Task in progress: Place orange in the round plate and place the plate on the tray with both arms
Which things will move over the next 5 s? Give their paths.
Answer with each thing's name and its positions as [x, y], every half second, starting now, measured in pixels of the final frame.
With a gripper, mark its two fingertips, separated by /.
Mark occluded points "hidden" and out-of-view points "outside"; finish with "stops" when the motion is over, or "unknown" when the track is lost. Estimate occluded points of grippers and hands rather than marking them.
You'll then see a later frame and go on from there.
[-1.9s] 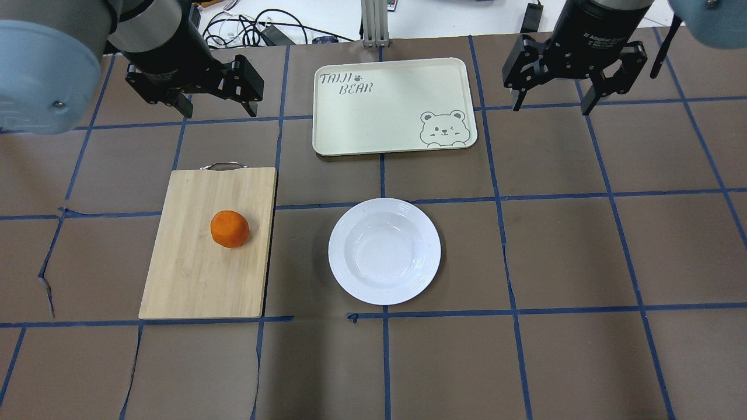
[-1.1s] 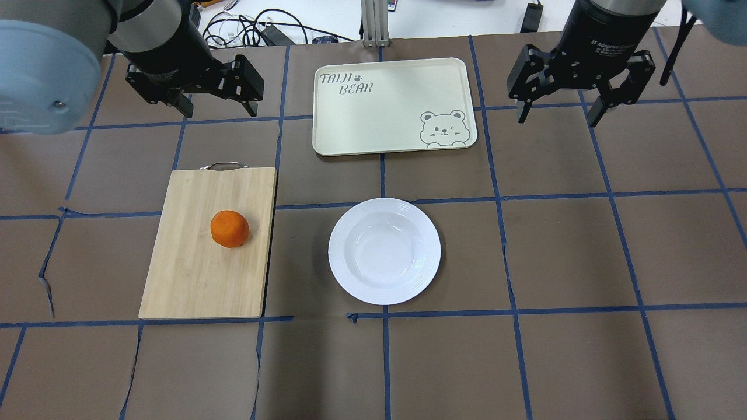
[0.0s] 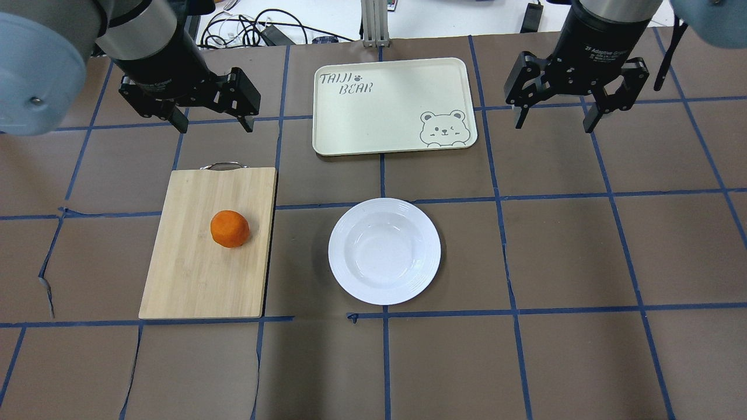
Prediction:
orange: [230, 229] [230, 229] [230, 229] [230, 229] [230, 229] [230, 229] [230, 229] [228, 229] [235, 225] [272, 220] [338, 230]
robot's left gripper: [187, 128]/[247, 127] [188, 129]/[248, 127] [187, 129]/[247, 127] [187, 129]/[247, 128] [187, 129]/[247, 128] [189, 134]/[247, 132] [204, 186]/[253, 182] [203, 226]/[247, 224] [214, 230]/[245, 229] [257, 223]/[286, 217] [342, 242]/[370, 229]

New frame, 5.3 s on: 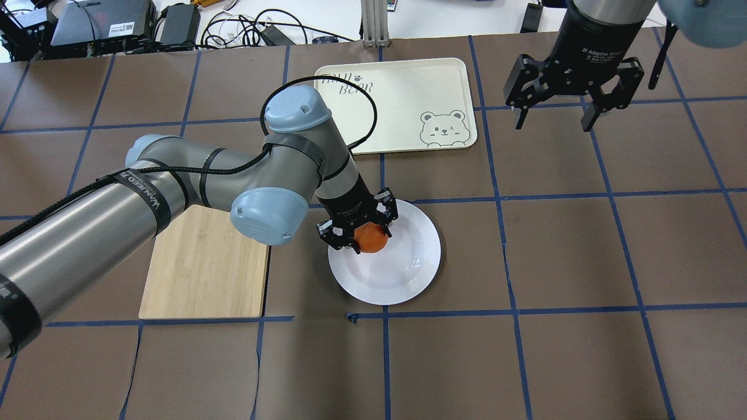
orange: [370, 236] [375, 238] [379, 241] [383, 243] [383, 243] [383, 243] [383, 243] [383, 243] [381, 242] [383, 236] [384, 221]
white round plate: [384, 251] [384, 251] [384, 251] [384, 251] [384, 251] [384, 251] [384, 251] [384, 251] [383, 250] [386, 245] [387, 230]
robot's left gripper: [367, 248]/[395, 233] [344, 230]/[387, 213] [270, 146]/[324, 141] [241, 100]/[301, 98] [191, 113]/[251, 108] [172, 113]/[232, 111] [171, 114]/[232, 111] [171, 114]/[231, 112] [167, 118]/[228, 116] stops
robot's right gripper: [518, 123]/[580, 126] [518, 120]/[578, 122] [511, 132]/[569, 134] [470, 154]/[517, 163] [439, 185]/[478, 193] [433, 211]/[468, 214] [417, 223]/[449, 225] [407, 231]/[435, 232] [410, 236]/[428, 237] [418, 237]/[421, 237] [419, 229]/[421, 229]

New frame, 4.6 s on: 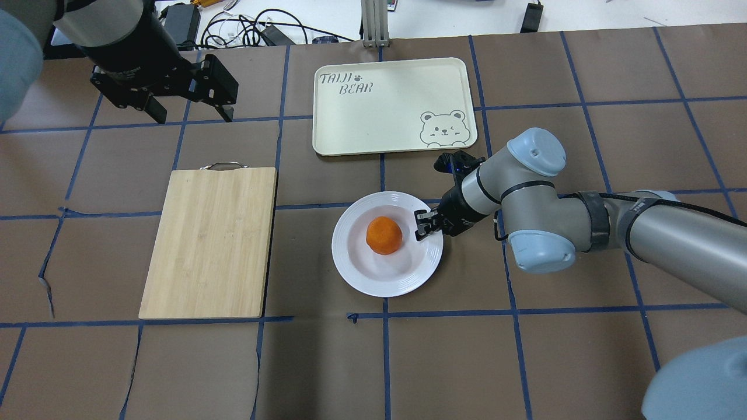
orange: [384, 234] [383, 217] [383, 202] [386, 171] [389, 98] [385, 96] [382, 98] stops
white round plate: [388, 244] [387, 226] [386, 210] [386, 181] [389, 105] [385, 103] [382, 105] stops
robot's right gripper: [419, 236]/[421, 236] [417, 223]/[419, 224] [418, 202]/[420, 203] [418, 148]/[420, 149] [417, 105]/[419, 106] [415, 109]/[416, 110] [412, 103]/[420, 108] [420, 77]/[450, 94] [463, 77]/[504, 89] [512, 92]/[569, 98] [538, 90]/[602, 94]

